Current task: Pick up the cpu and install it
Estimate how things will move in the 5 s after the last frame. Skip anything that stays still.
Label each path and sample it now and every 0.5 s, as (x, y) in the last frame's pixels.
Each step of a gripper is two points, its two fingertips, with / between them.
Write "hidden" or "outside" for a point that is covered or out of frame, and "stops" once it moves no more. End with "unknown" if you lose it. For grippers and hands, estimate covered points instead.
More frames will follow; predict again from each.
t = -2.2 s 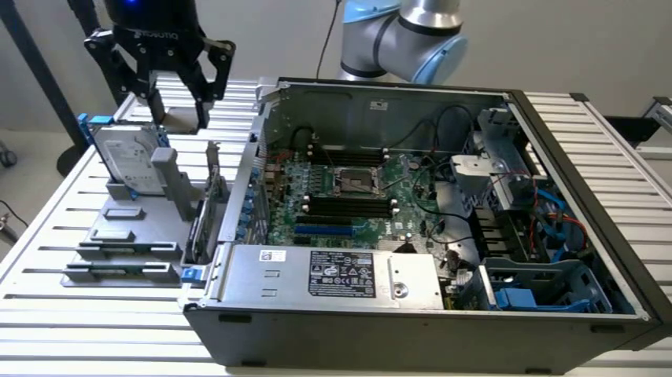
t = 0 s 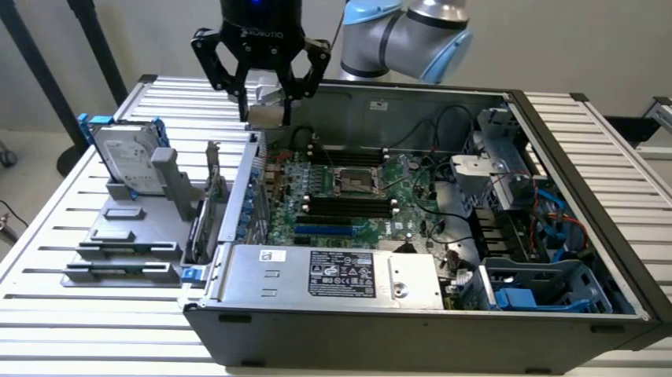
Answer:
square silver CPU: (266, 116) (281, 114) (297, 112) (312, 110) (327, 109) (337, 112) (348, 116) (358, 119) (360, 122) (361, 125) (363, 128)
gripper: (284, 122)/(247, 119) (300, 118)/(264, 115) (315, 114)/(280, 112) (329, 113)/(296, 111) (342, 113)/(310, 110) (354, 115)/(324, 112) (365, 119)/(335, 116) (371, 124)/(341, 121) (375, 128)/(346, 126) (377, 132)/(348, 130) (377, 135)/(349, 133)

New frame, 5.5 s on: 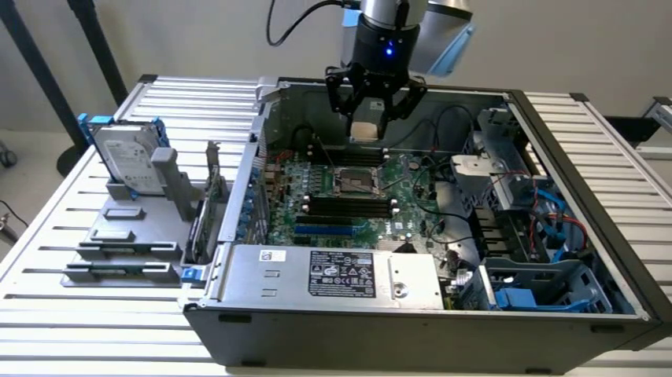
square silver CPU: (364, 131) (364, 131) (364, 132) (364, 132) (363, 133) (362, 136) (362, 140) (362, 143) (361, 147) (360, 150) (360, 152)
gripper: (377, 136)/(349, 133) (377, 136)/(349, 133) (377, 136)/(349, 133) (377, 136)/(349, 133) (376, 138)/(348, 135) (376, 142)/(348, 137) (375, 146)/(348, 139) (375, 149)/(349, 141) (374, 153)/(349, 143) (374, 156)/(350, 146) (373, 159)/(350, 148)

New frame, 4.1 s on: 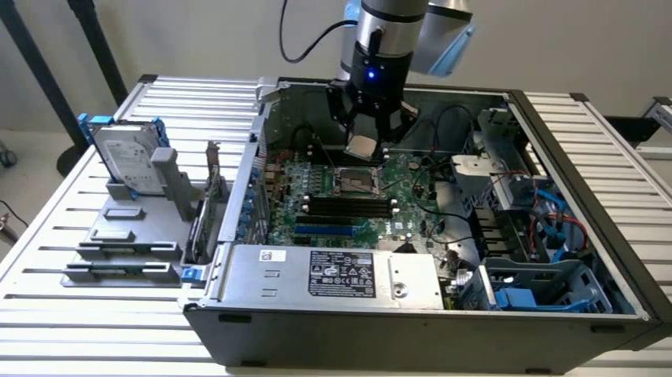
square silver CPU: (361, 148) (360, 150) (360, 152) (360, 154) (360, 156) (360, 159) (360, 160) (360, 163) stops
gripper: (374, 153)/(349, 144) (374, 157)/(350, 146) (373, 160)/(351, 148) (373, 163)/(352, 149) (372, 165)/(353, 151) (372, 168)/(354, 152) (371, 170)/(355, 154) (370, 173)/(356, 156) (370, 176)/(358, 158) stops

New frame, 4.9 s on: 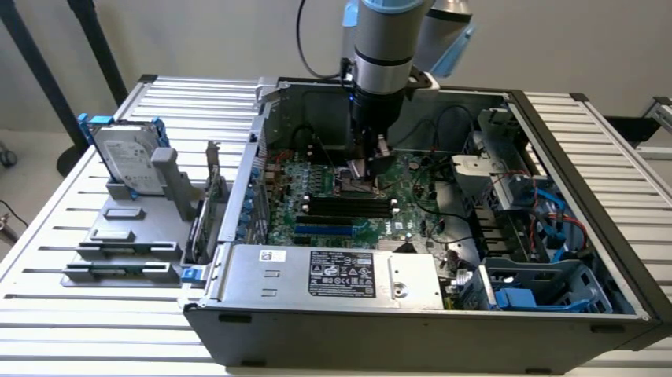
gripper: (368, 179)/(360, 160) (368, 179)/(362, 160) (367, 179)/(362, 160) (366, 179)/(362, 160) (361, 179)/(358, 160) (358, 180)/(356, 161) (357, 181)/(356, 162) stops

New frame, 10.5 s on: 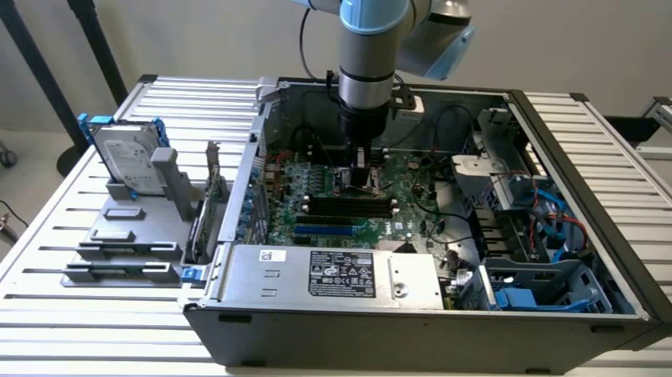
gripper: (356, 190)/(355, 172) (356, 191)/(355, 170) (356, 190)/(355, 169) (356, 186)/(356, 165) (353, 183)/(353, 162) (346, 179)/(346, 165) (337, 174)/(337, 169) (331, 170)/(331, 170) stops

